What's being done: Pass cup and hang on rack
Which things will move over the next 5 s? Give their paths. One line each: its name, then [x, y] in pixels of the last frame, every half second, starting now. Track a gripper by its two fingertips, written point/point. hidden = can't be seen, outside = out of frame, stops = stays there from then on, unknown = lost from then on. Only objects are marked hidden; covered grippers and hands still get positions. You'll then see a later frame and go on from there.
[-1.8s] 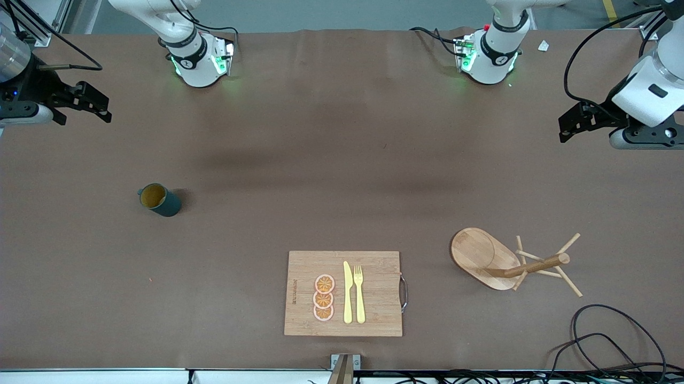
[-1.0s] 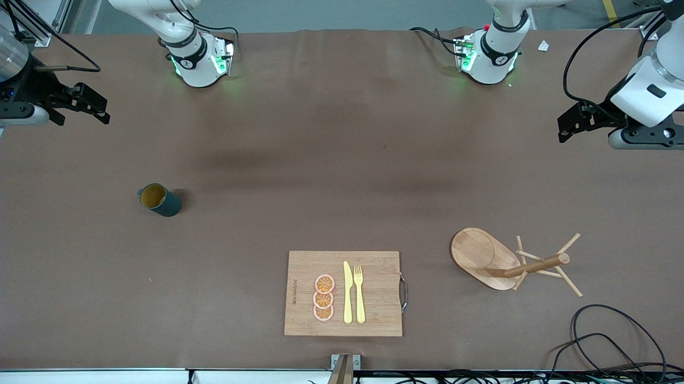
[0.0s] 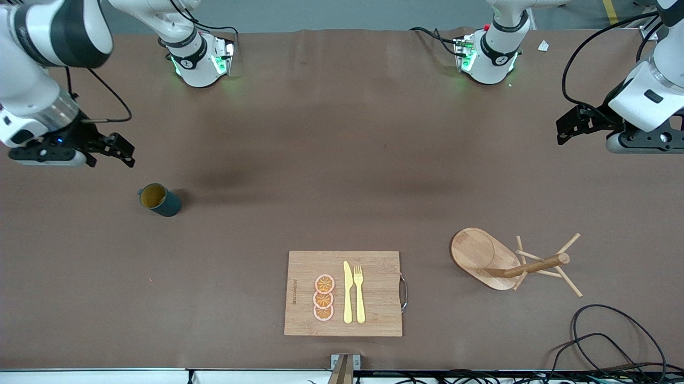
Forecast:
robot's right gripper: [95, 163]/[131, 164] [113, 172]/[146, 173] [131, 187]/[161, 189] [142, 202]/[171, 205] [151, 202]/[179, 204] [153, 199]/[181, 200] [152, 199]/[177, 200] [160, 201]/[174, 200] [167, 201]/[168, 201] [166, 194]/[167, 194] [172, 189]/[173, 189]

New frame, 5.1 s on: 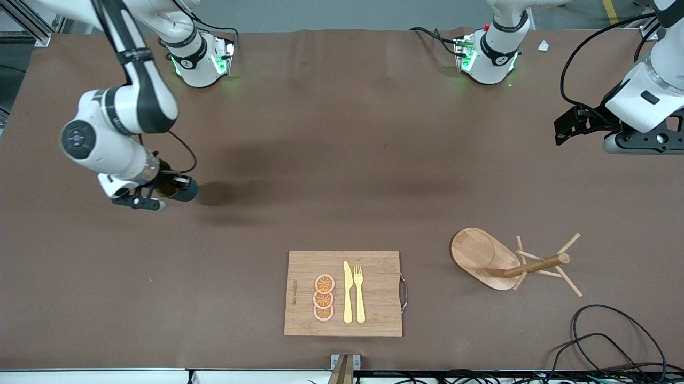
dark teal cup: [177, 187] [237, 171] [299, 160] [340, 165] [343, 173] [347, 177] stops
robot's right gripper: [183, 186]/[184, 187] [246, 169]/[248, 170] [313, 159]/[314, 160] [345, 170]/[346, 171] [345, 180]/[346, 181] [350, 185]/[351, 186] [353, 184]/[354, 185] [353, 181]/[360, 187] [347, 175]/[367, 193] [329, 171]/[353, 189] [255, 165]/[290, 176]

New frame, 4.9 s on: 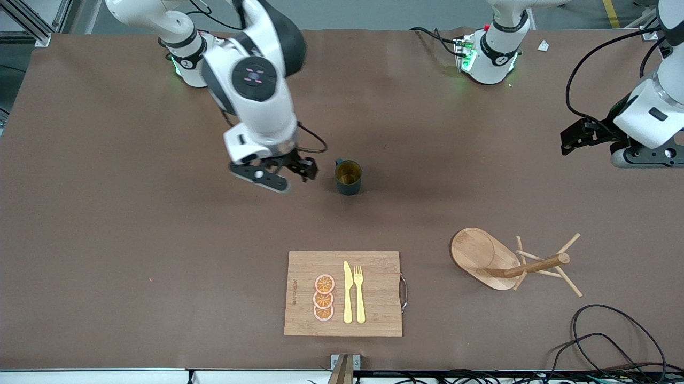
dark teal cup: [347, 177] [347, 177] [347, 177] [347, 177] [347, 177] [347, 177] [347, 177] [347, 178] [340, 177] [367, 188] [416, 217]
robot's left gripper: [565, 151]/[610, 151] [485, 160]/[527, 155] [380, 162]/[417, 152] [337, 148]/[366, 133] [329, 143]/[354, 130] [329, 159]/[354, 150] [328, 167]/[350, 159] [337, 167]/[344, 165] [327, 167]/[333, 164] [351, 175]/[357, 171] [416, 208]/[420, 202]
robot's right gripper: [272, 166]/[304, 178] [172, 176]/[211, 179] [67, 167]/[109, 170] [16, 160]/[60, 159] [18, 159]/[63, 157] [40, 162]/[86, 157] [44, 157]/[89, 151] [45, 157]/[90, 151] [45, 158]/[91, 153] [50, 159]/[93, 153] [35, 159]/[78, 154]

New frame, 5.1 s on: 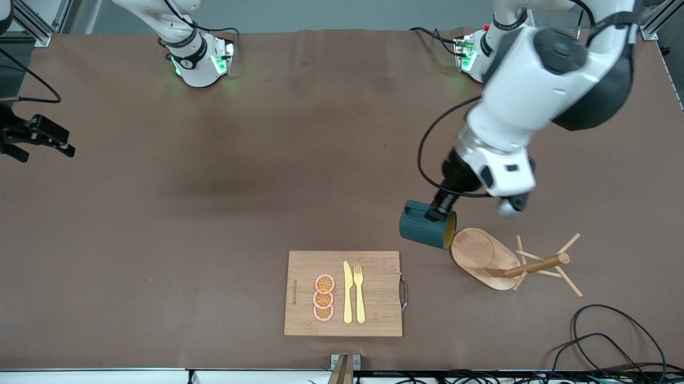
dark teal cup: [428, 224] [471, 247] [485, 249] [499, 251] [507, 249] [514, 248] [518, 249] [518, 251] stops
robot's left gripper: [427, 216]/[431, 209] [490, 246]/[488, 237] [509, 260]/[506, 251] [519, 254]/[517, 245] [523, 251]/[522, 242] [536, 251]/[534, 243] [540, 252]/[538, 244] [540, 253]/[538, 245] [544, 261]/[538, 237] [556, 249]/[550, 211] [561, 217]/[573, 186]
robot's right gripper: [30, 158]/[73, 154] [39, 154]/[80, 153] [54, 155]/[95, 152] stops

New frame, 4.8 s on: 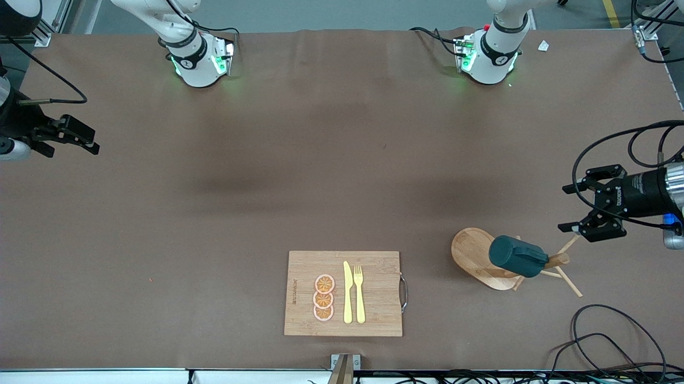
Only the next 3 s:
robot's left gripper: [562, 228]/[565, 192] [590, 194]/[622, 177] [604, 163]/[649, 157] [599, 129]/[648, 127] [583, 118]/[630, 116] stops

